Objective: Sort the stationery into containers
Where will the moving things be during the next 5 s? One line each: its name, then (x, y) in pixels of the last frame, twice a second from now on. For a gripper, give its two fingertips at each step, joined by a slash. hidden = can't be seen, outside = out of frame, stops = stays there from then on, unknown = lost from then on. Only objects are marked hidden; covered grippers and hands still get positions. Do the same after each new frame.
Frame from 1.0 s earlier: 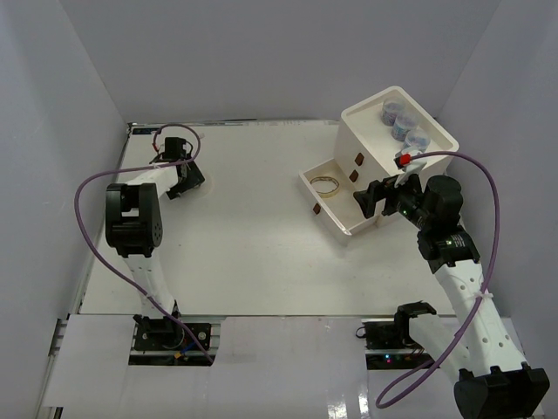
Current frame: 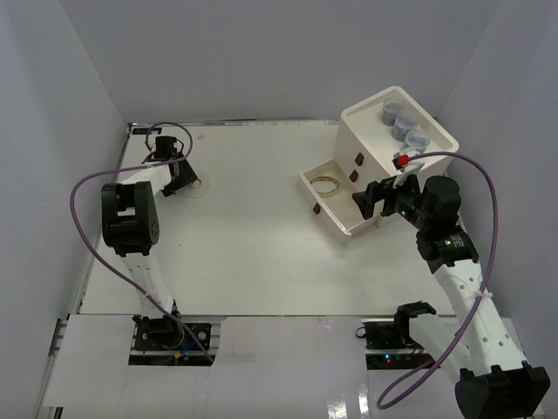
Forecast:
white tape roll: (196, 184) (199, 185) (248, 180) (311, 180) (335, 192) (337, 196) (337, 196) (337, 196) (337, 196) (337, 196) (347, 190)
white drawer with brown handle: (338, 200) (338, 200) (338, 200) (338, 200) (338, 200) (338, 200) (338, 200) (338, 200) (338, 200) (338, 200) (349, 194)
robot's left gripper: (174, 192)/(191, 182) (181, 189)/(191, 185) (224, 187)/(232, 185) (311, 169)/(321, 168) (313, 180)/(326, 180) (313, 180)/(329, 181) (283, 172)/(302, 177) (292, 203)/(306, 212) (299, 206)/(312, 215) (303, 201)/(316, 210) (317, 194)/(328, 204)
robot's right gripper: (354, 193)/(381, 180) (354, 193)/(381, 180) (355, 193)/(383, 179) (357, 193)/(385, 179) (358, 192)/(386, 179) (357, 192)/(386, 179) (354, 150)/(382, 140) (344, 153)/(369, 145) (347, 152)/(372, 143) (351, 148)/(377, 140) (341, 151)/(363, 140)

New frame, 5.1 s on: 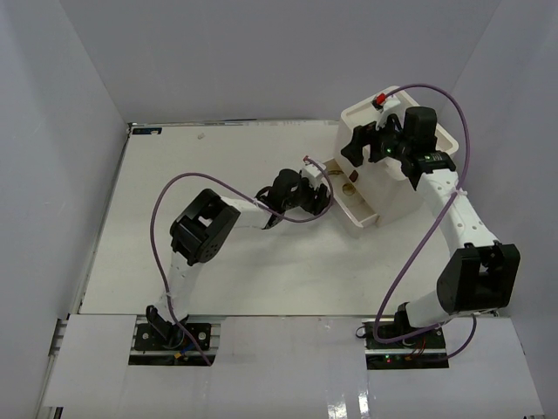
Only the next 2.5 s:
white drawer with brown handle: (350, 194) (366, 186) stops
robot's left gripper: (319, 193)/(331, 203) (336, 183)/(348, 193) (322, 182)/(340, 196) (243, 136)/(273, 146) (169, 203)/(201, 202) (177, 211)/(208, 210)
robot's right gripper: (341, 151)/(363, 140) (341, 151)/(363, 140) (349, 151)/(374, 141) (427, 160)/(470, 158) (433, 199)/(471, 205) (424, 202)/(462, 205)

